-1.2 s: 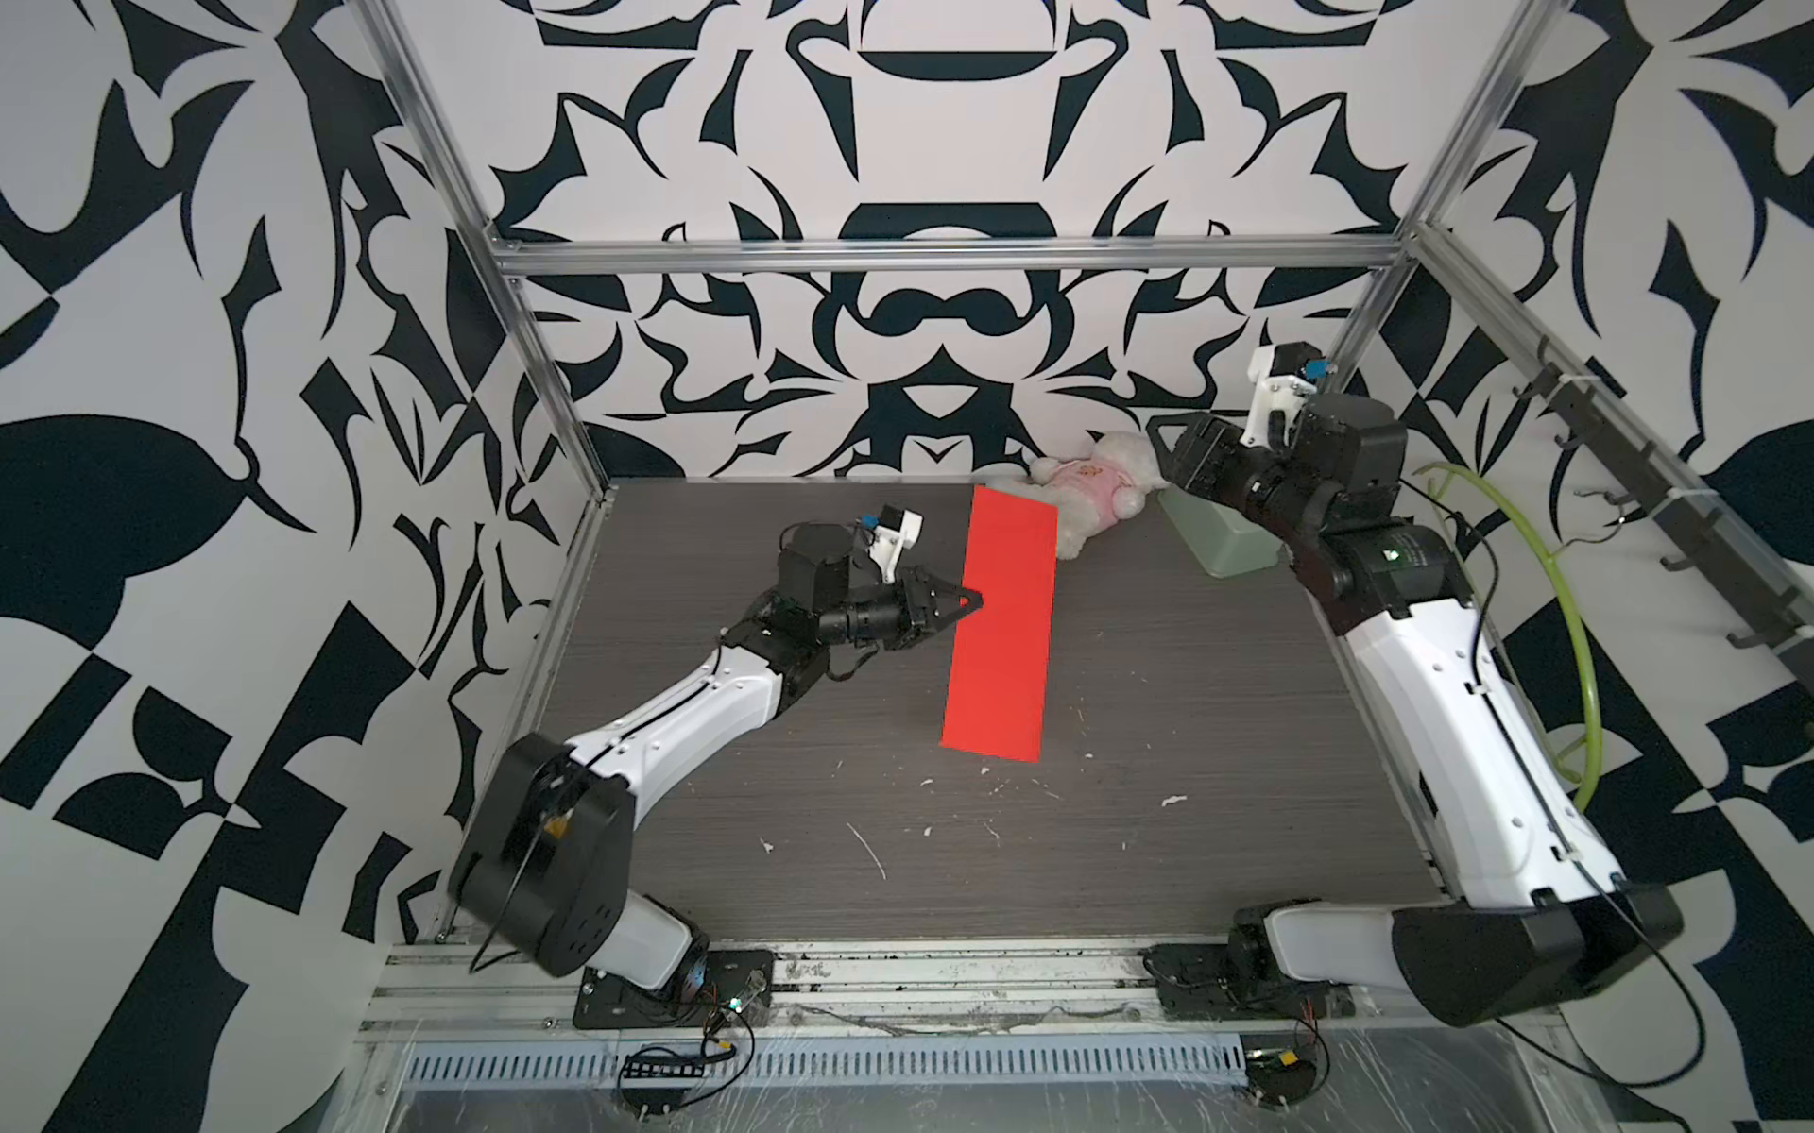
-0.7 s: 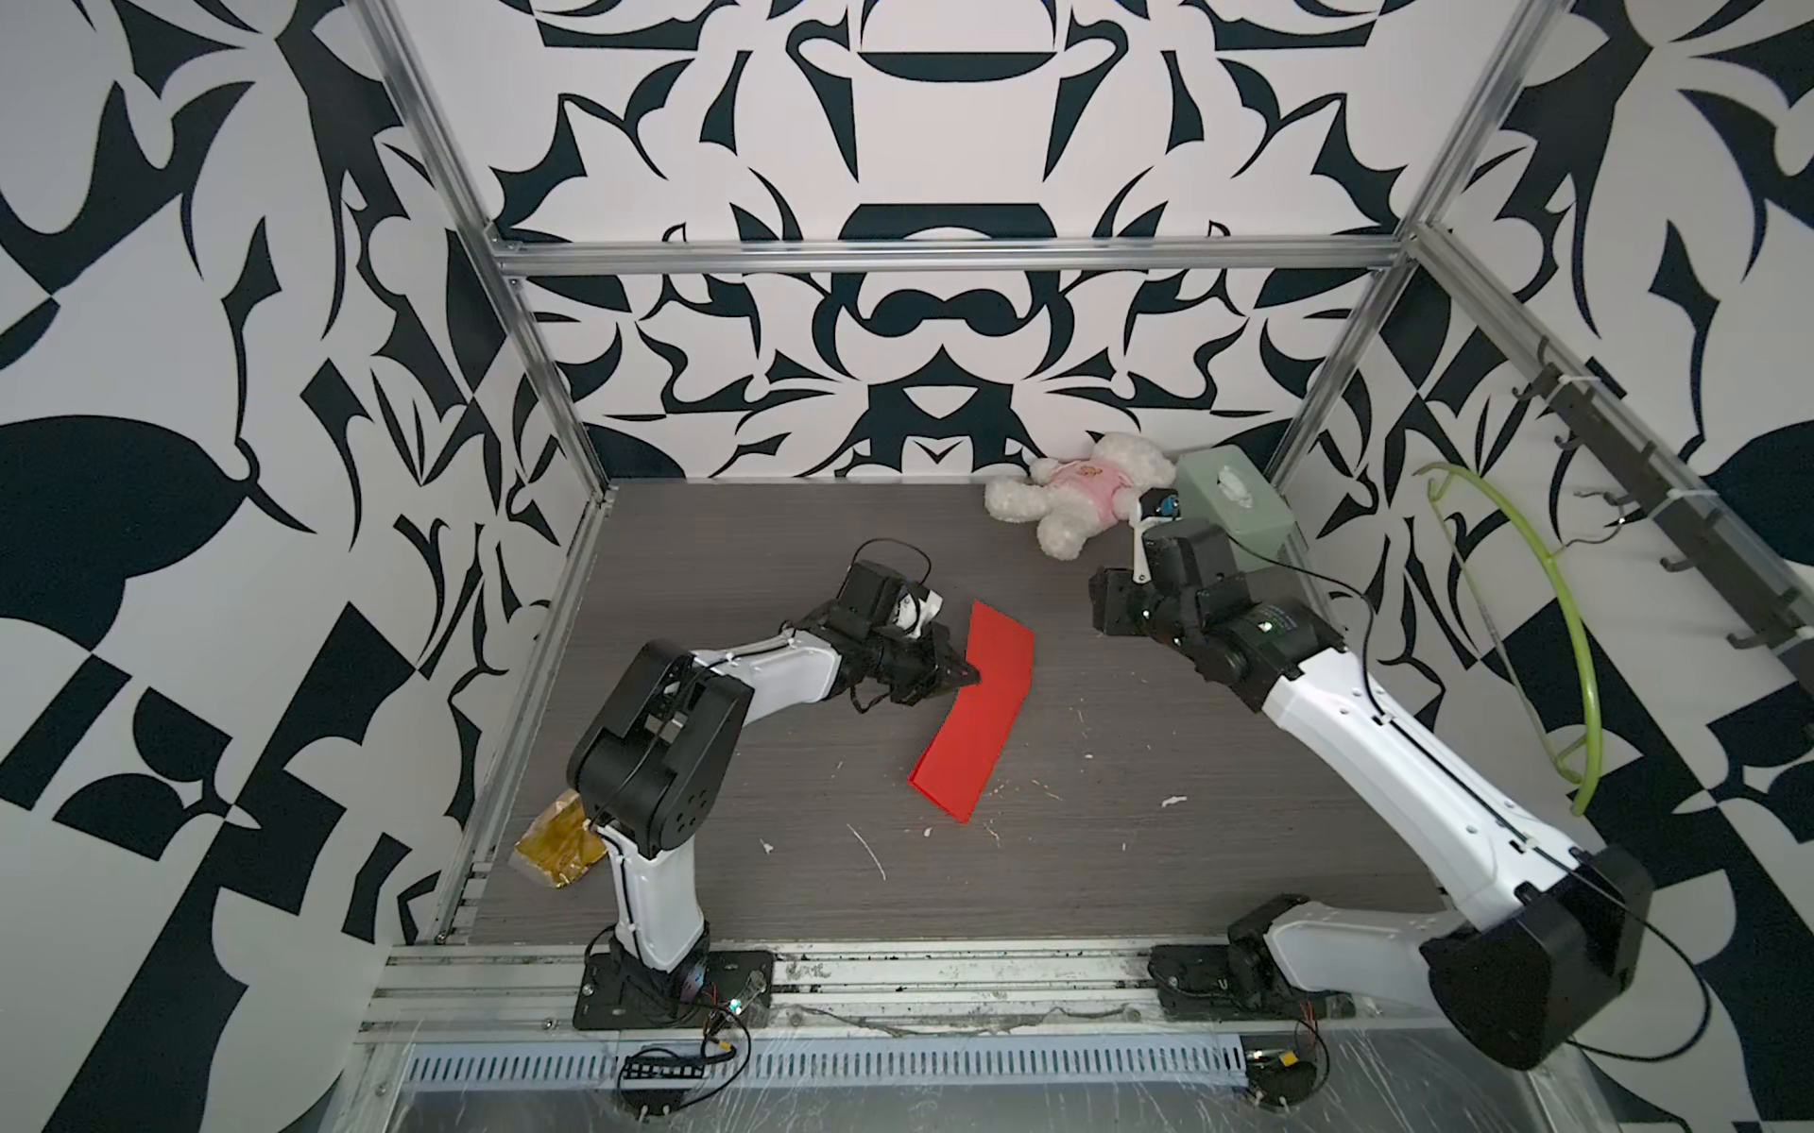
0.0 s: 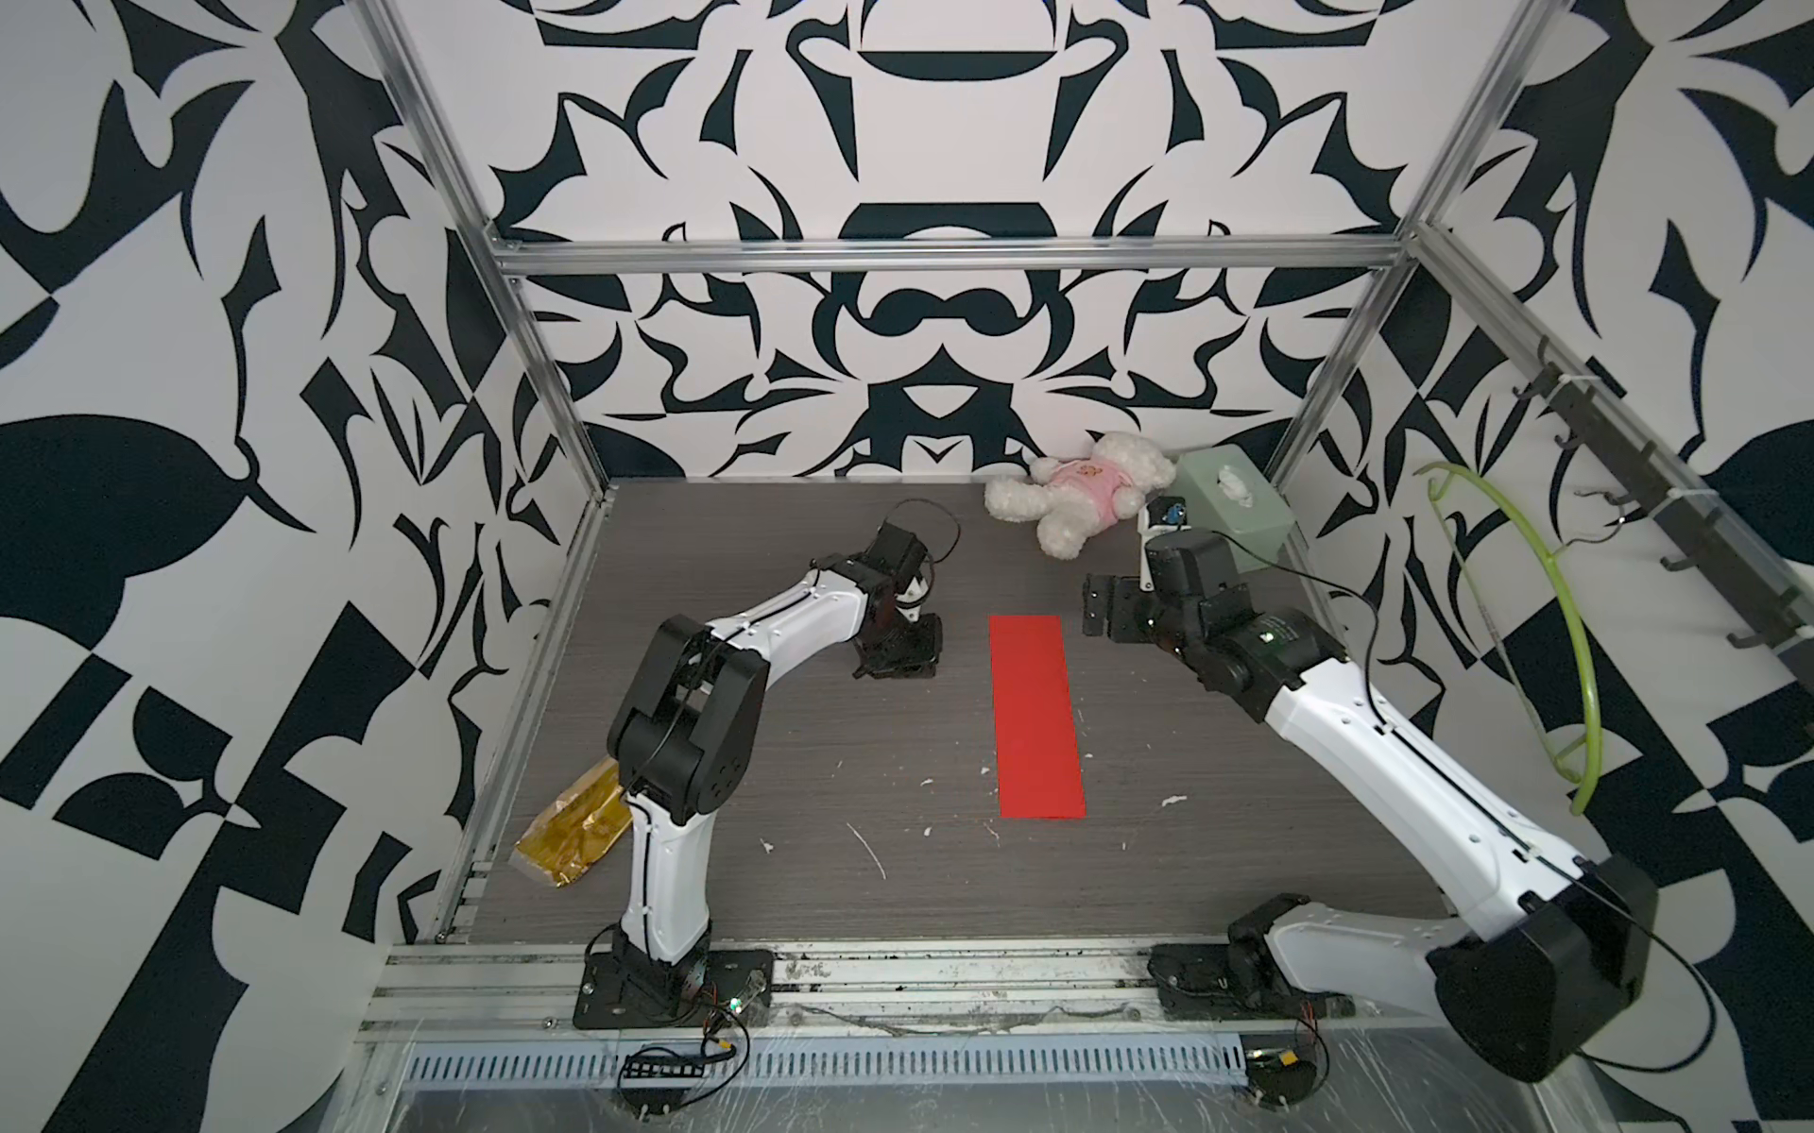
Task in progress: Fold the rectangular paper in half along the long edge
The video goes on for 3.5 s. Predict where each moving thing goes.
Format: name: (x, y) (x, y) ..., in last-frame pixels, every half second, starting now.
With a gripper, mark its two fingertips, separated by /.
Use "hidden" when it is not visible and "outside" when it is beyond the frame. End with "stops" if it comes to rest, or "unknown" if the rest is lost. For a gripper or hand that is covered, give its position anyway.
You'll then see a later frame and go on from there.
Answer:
red rectangular paper: (1037, 717) (1037, 717) (1037, 717) (1009, 711) (995, 708) stops
robot's left gripper: (931, 670)/(932, 670) (824, 617)/(875, 611) (747, 592)/(823, 571) (725, 576)/(805, 555) (726, 590)/(807, 582) (660, 659)/(731, 650) (679, 659)/(745, 654) (683, 638)/(749, 635)
robot's right gripper: (1088, 589)/(1165, 590) (1122, 676)/(1163, 678) (1110, 751)/(1153, 752) (1050, 759)/(1092, 758) (1117, 625)/(1202, 629) (1181, 657)/(1259, 664) (1153, 661)/(1223, 663) (1158, 648)/(1228, 654)

